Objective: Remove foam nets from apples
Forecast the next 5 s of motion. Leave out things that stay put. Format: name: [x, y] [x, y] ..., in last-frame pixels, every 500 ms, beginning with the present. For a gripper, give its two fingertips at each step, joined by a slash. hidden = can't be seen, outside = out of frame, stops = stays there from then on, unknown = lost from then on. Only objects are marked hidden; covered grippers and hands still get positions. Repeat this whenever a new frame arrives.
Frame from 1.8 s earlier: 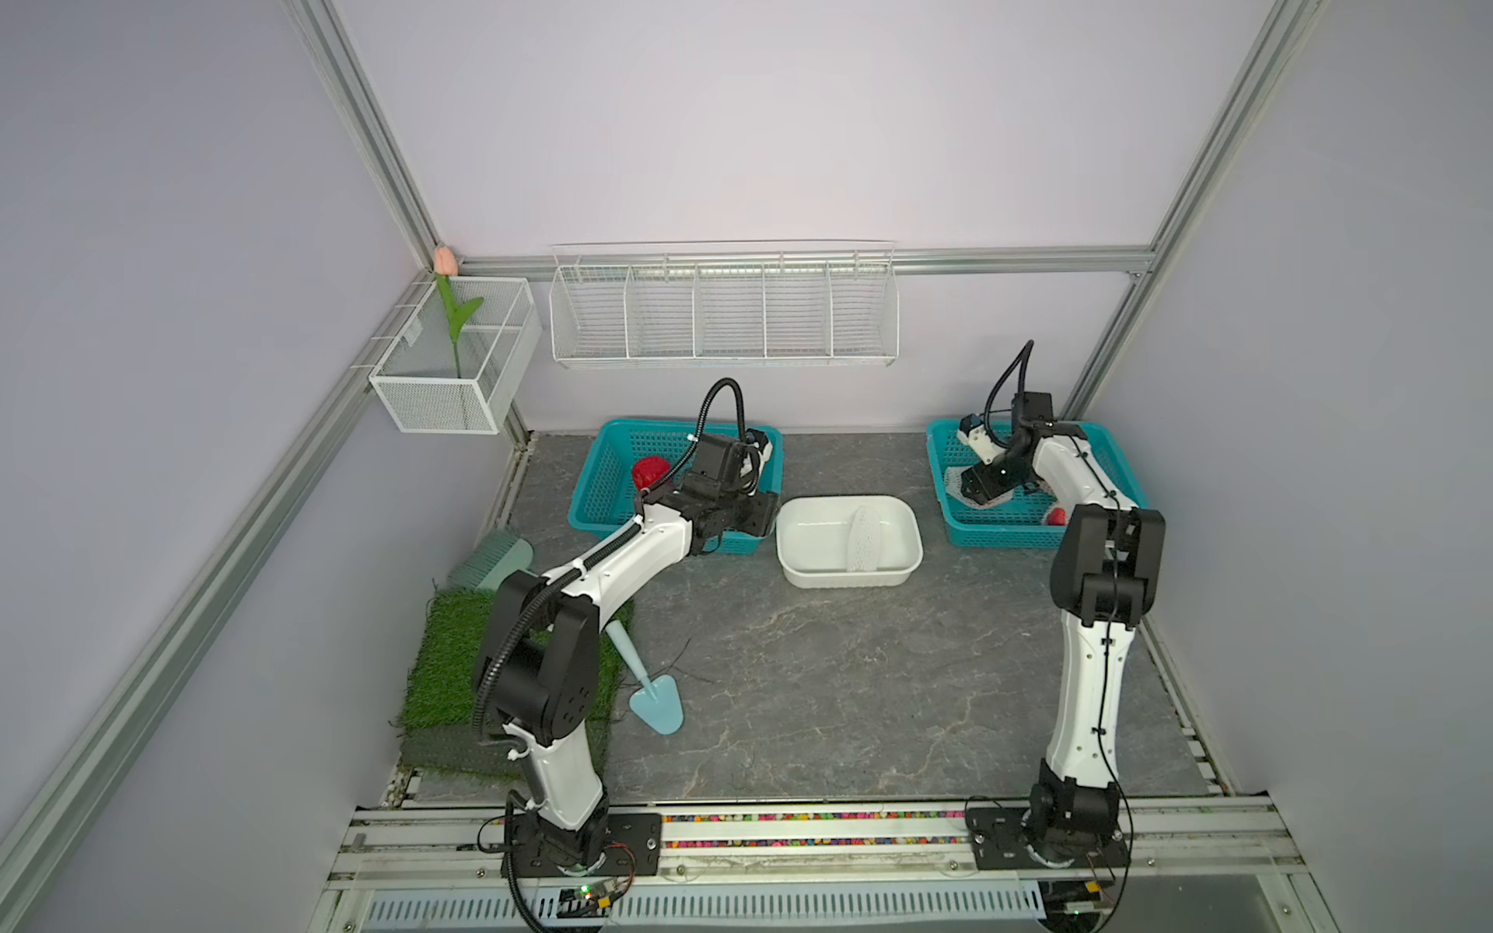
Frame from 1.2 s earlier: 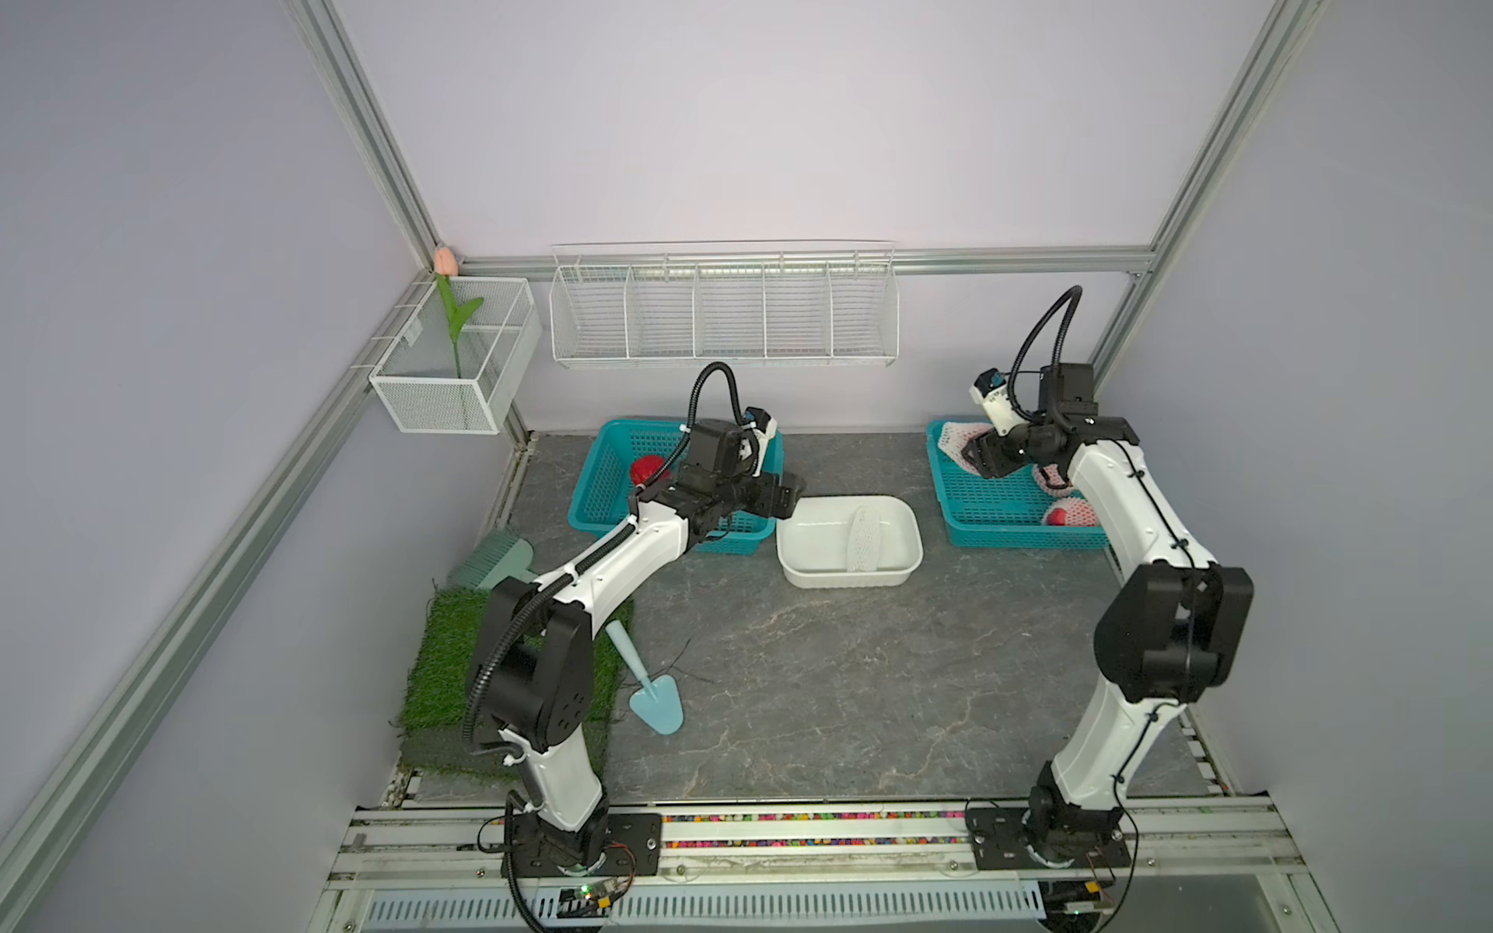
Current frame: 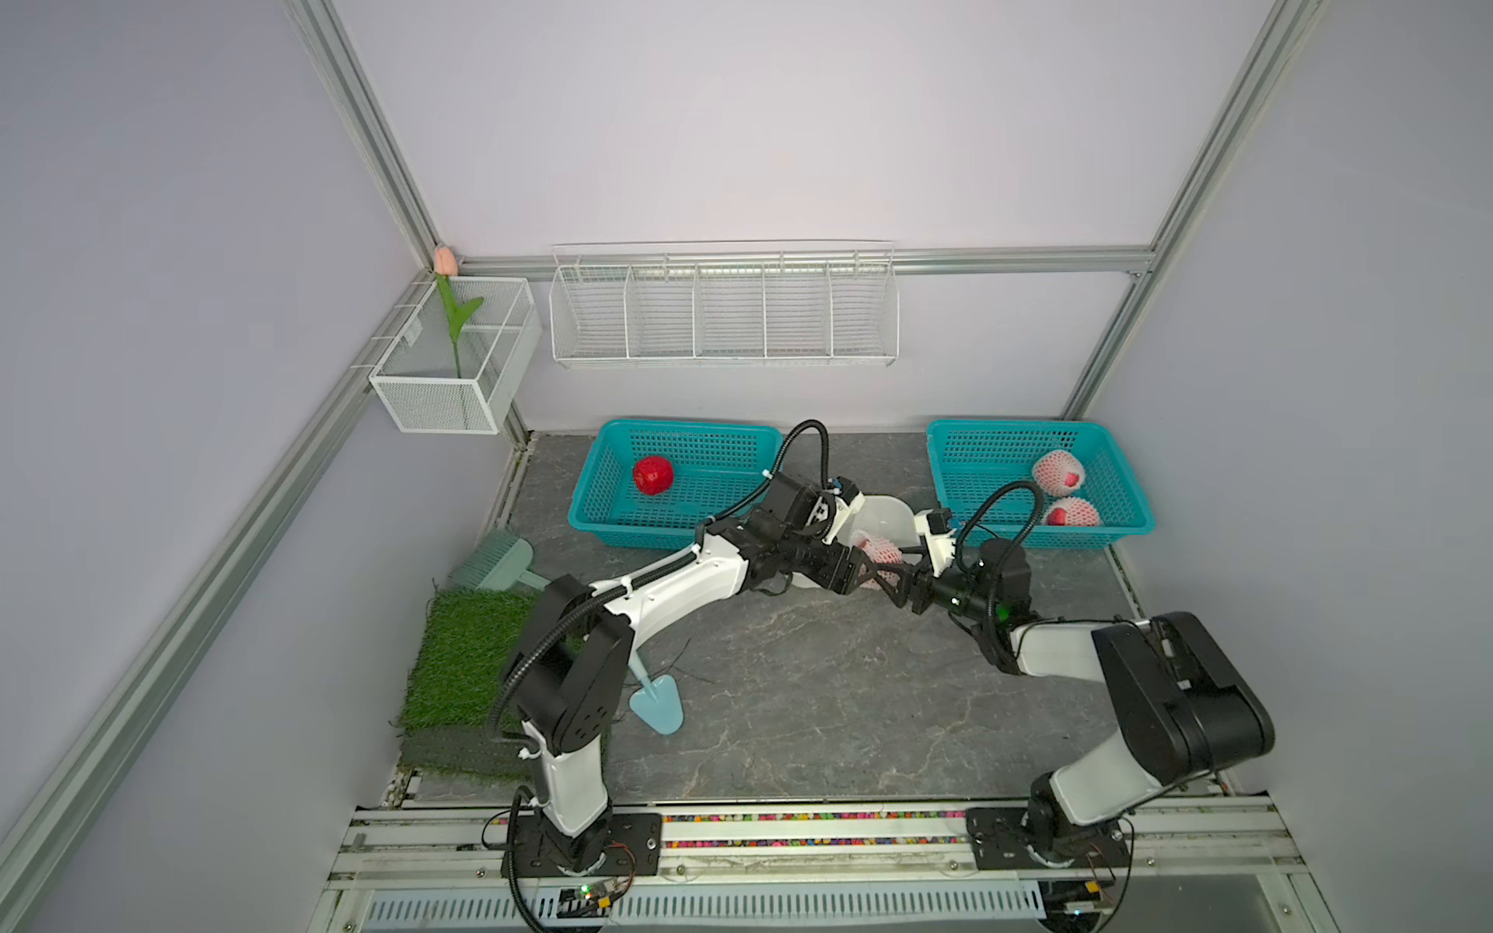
red apple: [880, 564] [875, 567] [874, 577] [859, 605] [850, 627] [857, 623] [860, 623] [854, 623] stops
white foam net: [880, 562] [875, 567] [874, 577] [859, 605] [850, 626] [857, 621] [858, 620] [853, 620] stops
robot's left gripper: [841, 552]/[874, 571] [852, 547]/[876, 561] [863, 564]/[866, 565] [847, 597]/[849, 598] [848, 609]/[849, 610] [854, 603]/[857, 606] [855, 607]/[858, 610] [855, 602]/[867, 612] [832, 573]/[863, 597] [806, 584]/[834, 611] [829, 588]/[853, 619]
robot's right gripper: [867, 566]/[886, 553] [863, 571]/[882, 556] [865, 580]/[891, 555] [857, 618]/[884, 584] [851, 640]/[877, 603] [840, 646]/[869, 606] [835, 631]/[869, 591] [842, 616]/[859, 596] [846, 606]/[852, 599] stops

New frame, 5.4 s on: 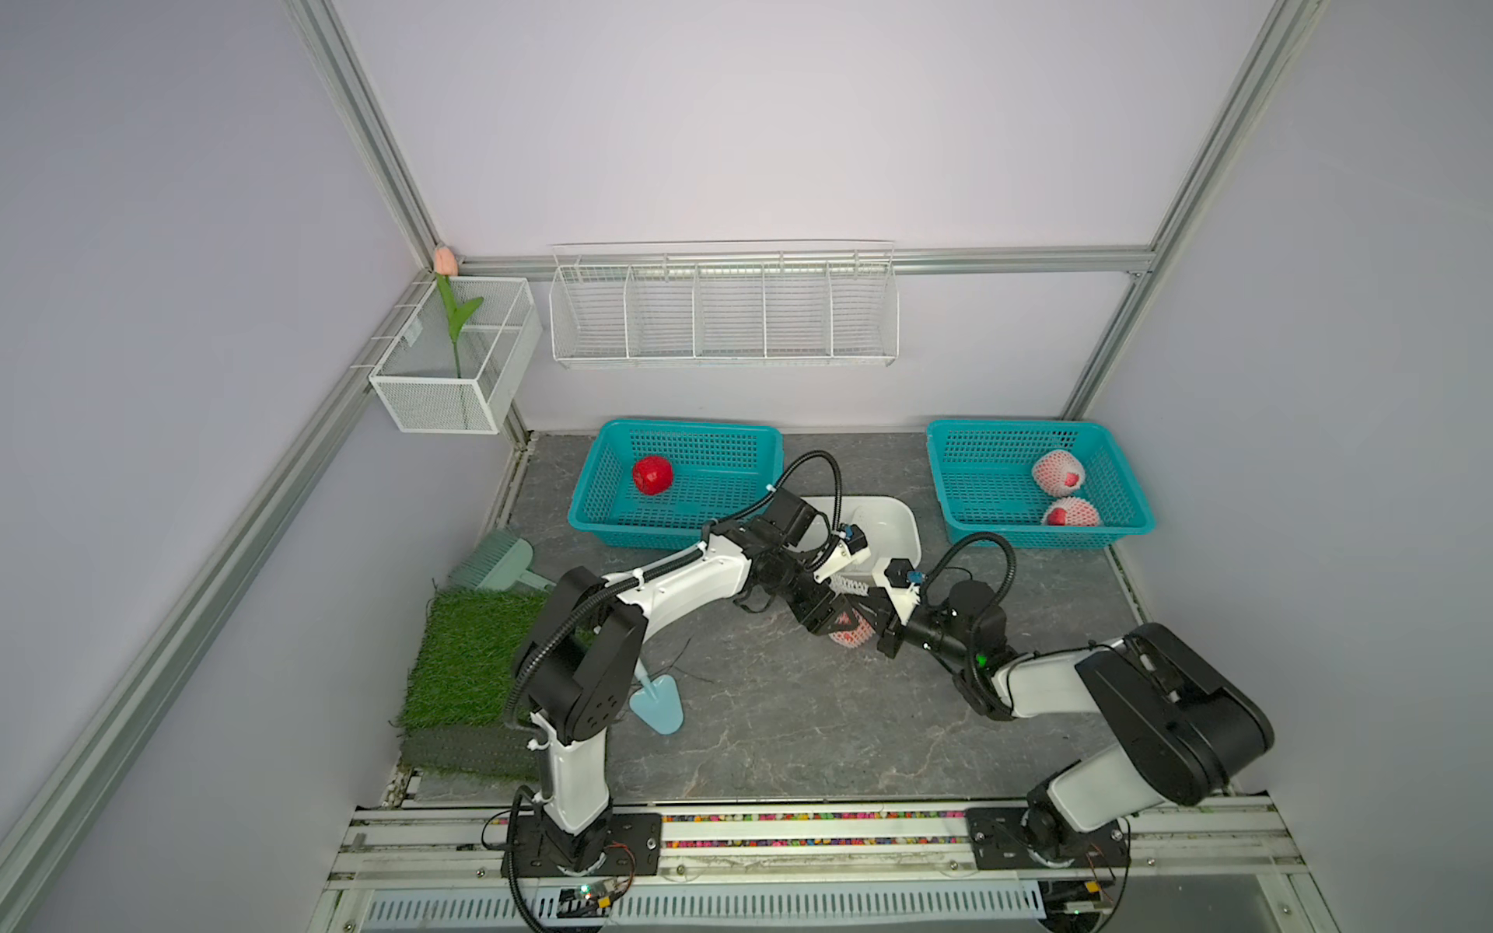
white foam net: [851, 613] [854, 620] [850, 605] [852, 609] [854, 615] [854, 606] [856, 593] [856, 598] [855, 595] [851, 566] [850, 529]
robot's left gripper: [835, 598]/[855, 626] [845, 606]/[850, 614] [839, 602]/[841, 605] [849, 604]/[851, 607] [847, 596]/[851, 604] [816, 573]/[839, 604] [835, 586]/[854, 615] [847, 590]/[856, 604] [845, 594]/[851, 603] [841, 573]/[849, 583] [849, 516]/[860, 523]
robot's right gripper: [845, 595]/[846, 593] [842, 595]/[851, 582] [851, 609]/[876, 573] [847, 620]/[867, 590] [850, 608]/[855, 600] [854, 599]/[856, 596] [851, 582]/[853, 579] [847, 587]/[851, 581] [851, 593]/[873, 566] [863, 606]/[892, 577] [867, 610]/[898, 583]

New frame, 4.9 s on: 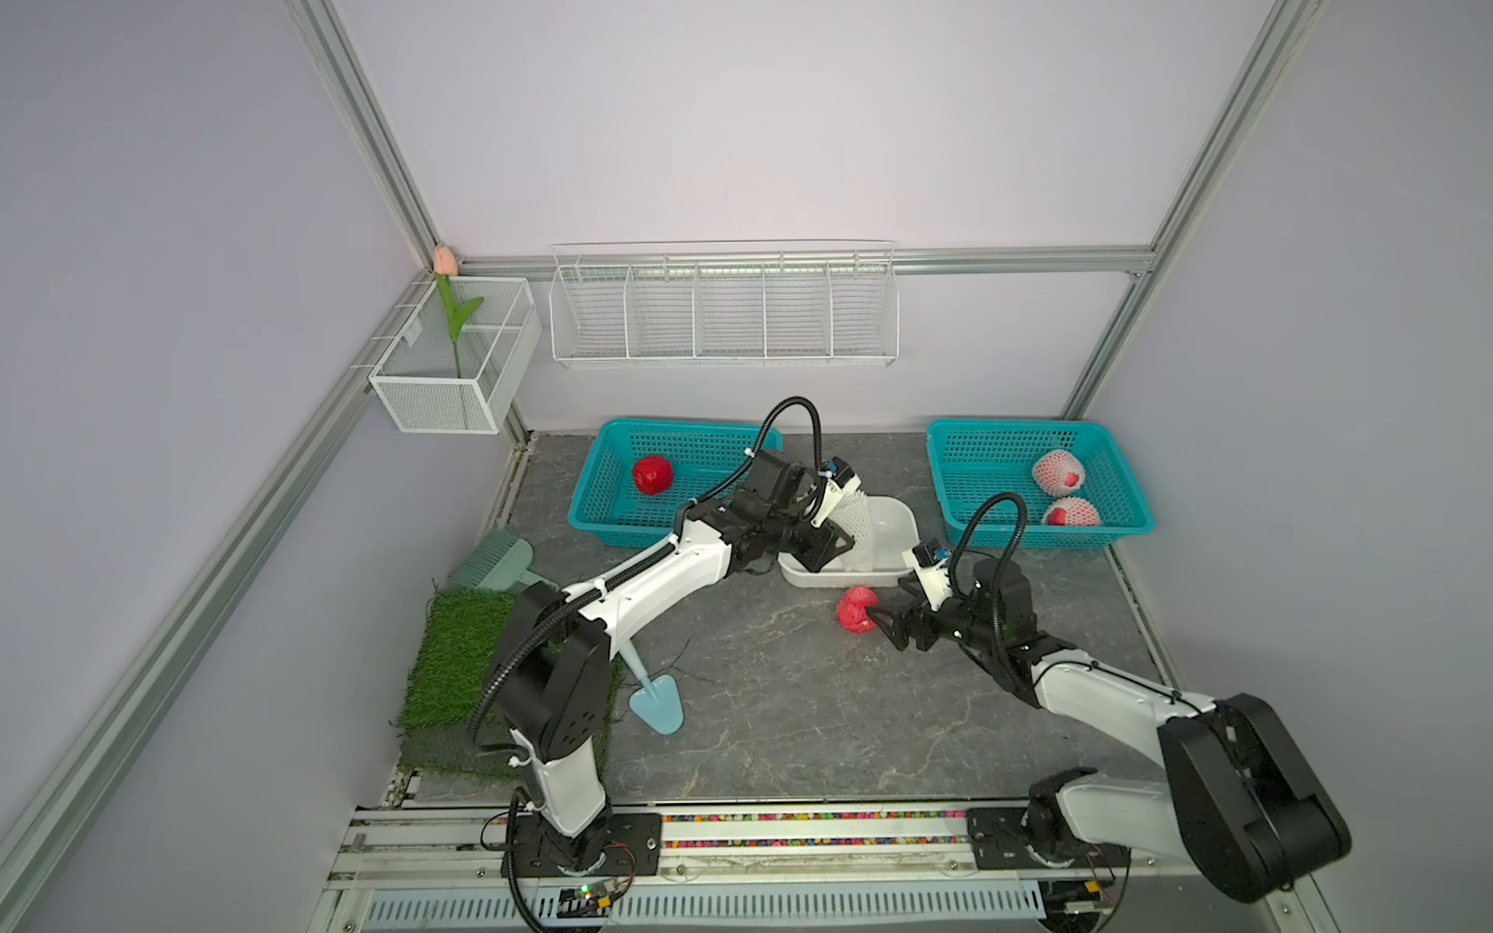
robot's left gripper: [842, 536]/[852, 545] [853, 529]/[870, 532] [825, 531]/[872, 539] [796, 535]/[843, 554] [786, 495]/[835, 519] [729, 510]/[782, 536] [724, 509]/[777, 535] [755, 538]/[804, 569] [786, 564]/[834, 597] [820, 579]/[870, 607] [819, 593]/[872, 618]
robot's right gripper: [866, 609]/[898, 583] [867, 610]/[898, 584] [864, 612]/[896, 587] [860, 570]/[894, 544] [856, 557]/[890, 530] [822, 543]/[847, 512] [837, 549]/[840, 543] [873, 543]/[877, 532] [876, 559]/[897, 517] [910, 552]/[946, 515] [920, 544]/[961, 510]

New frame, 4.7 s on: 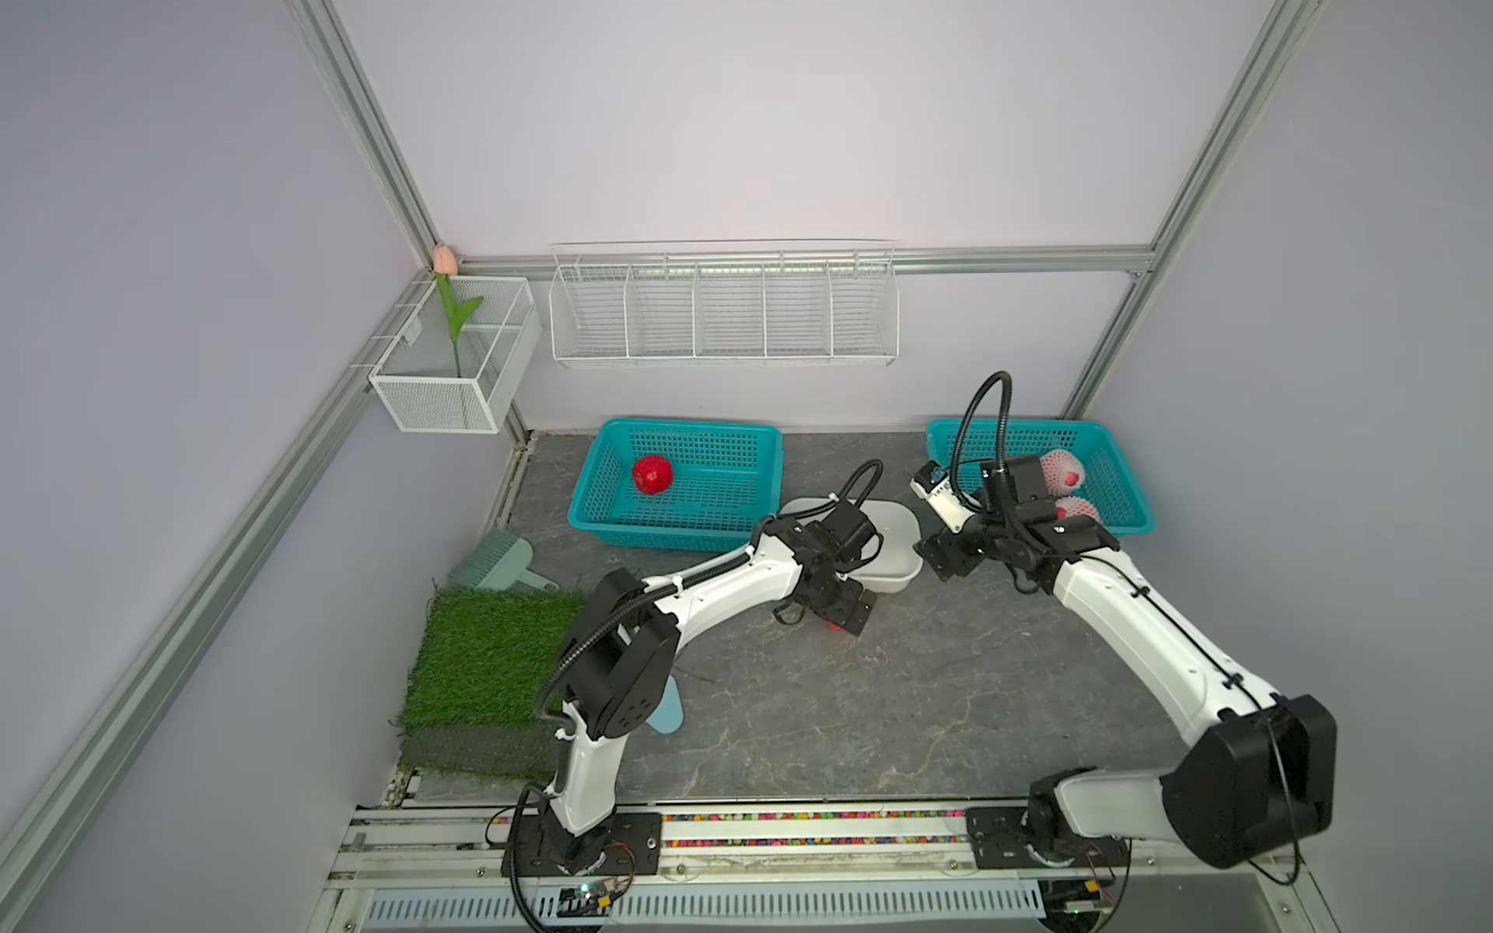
red apple: [840, 609] [840, 611] [835, 609] [833, 616] hidden hidden [738, 502] [739, 506] [739, 506] hidden hidden
robot's left gripper: [809, 595]/[861, 621] [816, 602]/[867, 626] [823, 604]/[860, 621] [810, 610]/[845, 627] [760, 548]/[797, 561] [713, 479]/[747, 483] [720, 501]/[751, 507] [704, 503]/[752, 512] [708, 489]/[763, 499] [728, 514]/[783, 526] [741, 530]/[793, 543]
robot's right gripper: [917, 549]/[956, 514] [928, 542]/[971, 508] [933, 541]/[977, 508] [935, 540]/[981, 509] [947, 523]/[1001, 503] [952, 529]/[1006, 511] [955, 518]/[1009, 498] [967, 519]/[1022, 502] [1014, 493]/[1074, 487] [1059, 493]/[1116, 499] [1065, 505]/[1119, 518]

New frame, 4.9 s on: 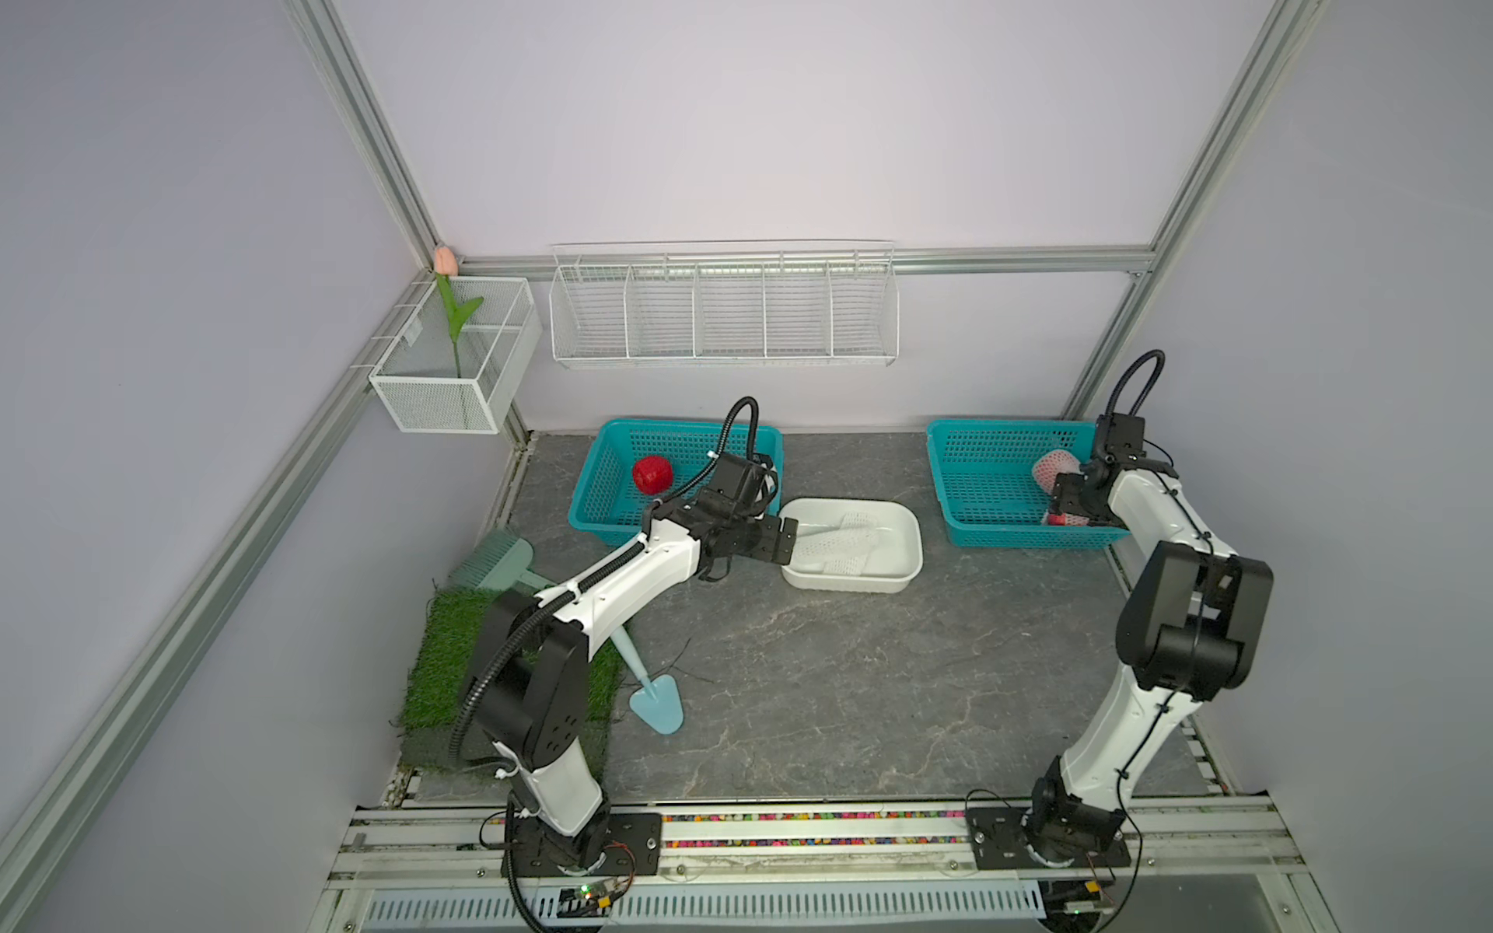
apple in foam net: [1071, 515] [1067, 510] [1062, 510] [1057, 513] [1066, 504] [1021, 502] [973, 506] [963, 520] [926, 550] [904, 574] [887, 611]
robot's left gripper: [740, 527]/[792, 540] [744, 525]/[796, 538] [751, 524]/[802, 536] [752, 525]/[802, 539] [755, 523]/[805, 536] [822, 495]/[869, 522] [908, 503]/[948, 536] [905, 528]/[944, 566] [858, 495]/[902, 523] [864, 524]/[907, 545] [861, 554]/[902, 572]
robot's right gripper: [1066, 505]/[1122, 516] [1060, 499]/[1110, 517] [1043, 495]/[1091, 517] [1041, 506]/[1084, 524] [1047, 491]/[1088, 507] [1009, 478]/[1049, 496] [961, 493]/[995, 512] [950, 512]/[989, 523] [907, 555]/[945, 543] [883, 577]/[917, 547] [872, 583]/[903, 543]

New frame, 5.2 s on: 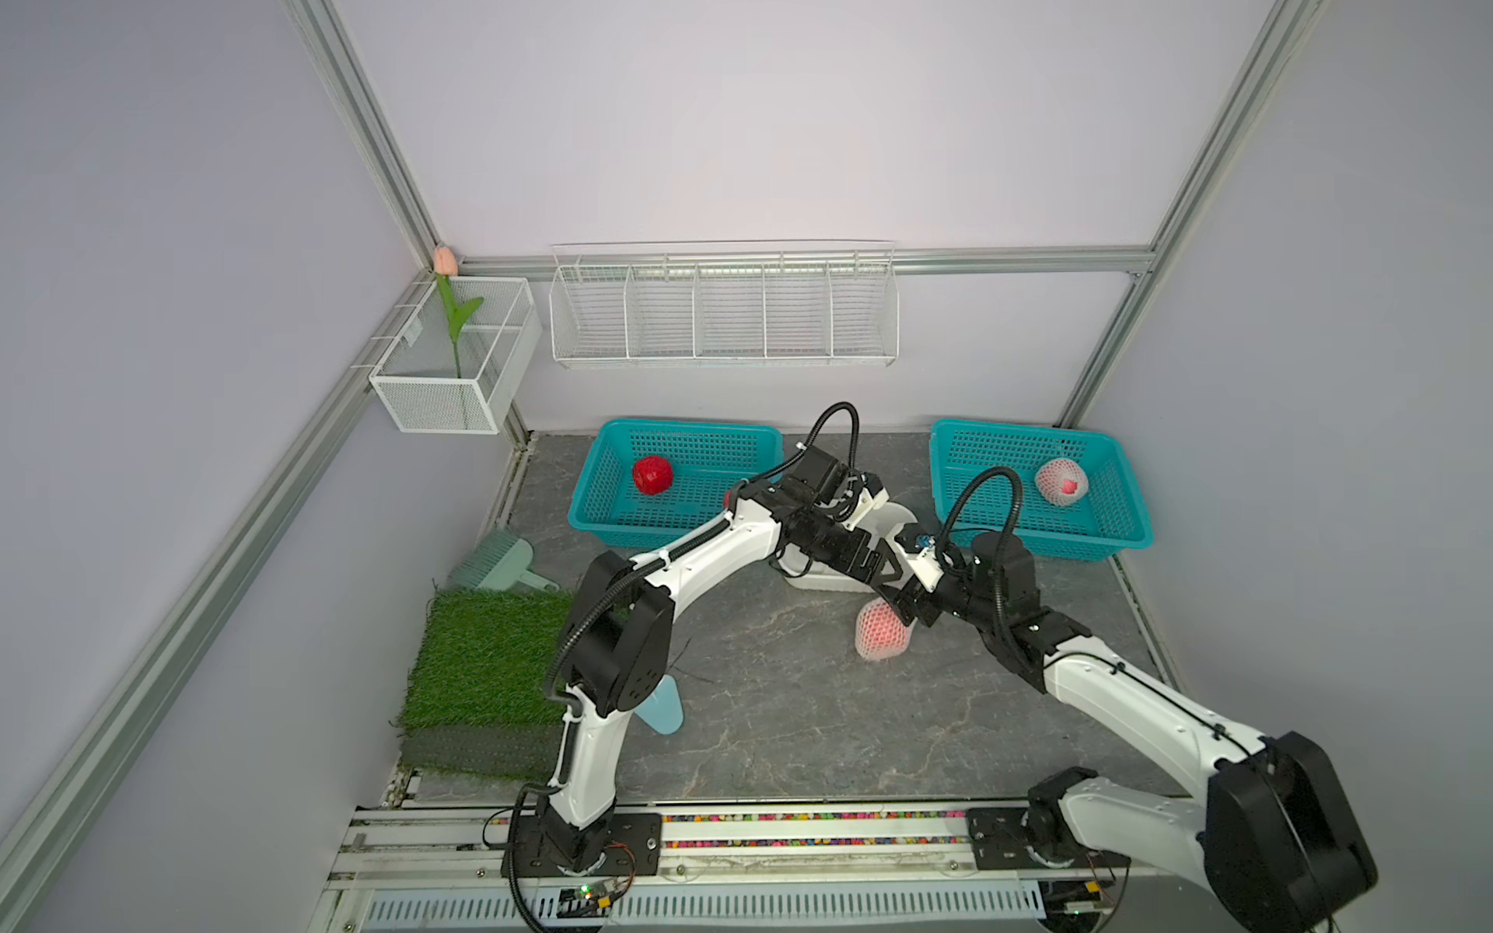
robot's left gripper: [857, 558]/[899, 575] [821, 566]/[864, 593] [822, 564]/[865, 592] [820, 562]/[863, 591] [817, 560]/[860, 589] [809, 565]/[852, 596] [824, 566]/[863, 599] [833, 575]/[862, 616] [840, 587]/[862, 626] [850, 608]/[859, 627] [853, 615]/[855, 621]
robot's right gripper: [871, 583]/[905, 543] [901, 593]/[952, 572] [917, 621]/[967, 633] [893, 607]/[932, 624] [882, 603]/[903, 611] [875, 609]/[880, 608] [885, 601]/[887, 599] [871, 611]/[873, 609] [864, 619]/[867, 614] [861, 620]/[869, 611] [859, 623]/[889, 594]

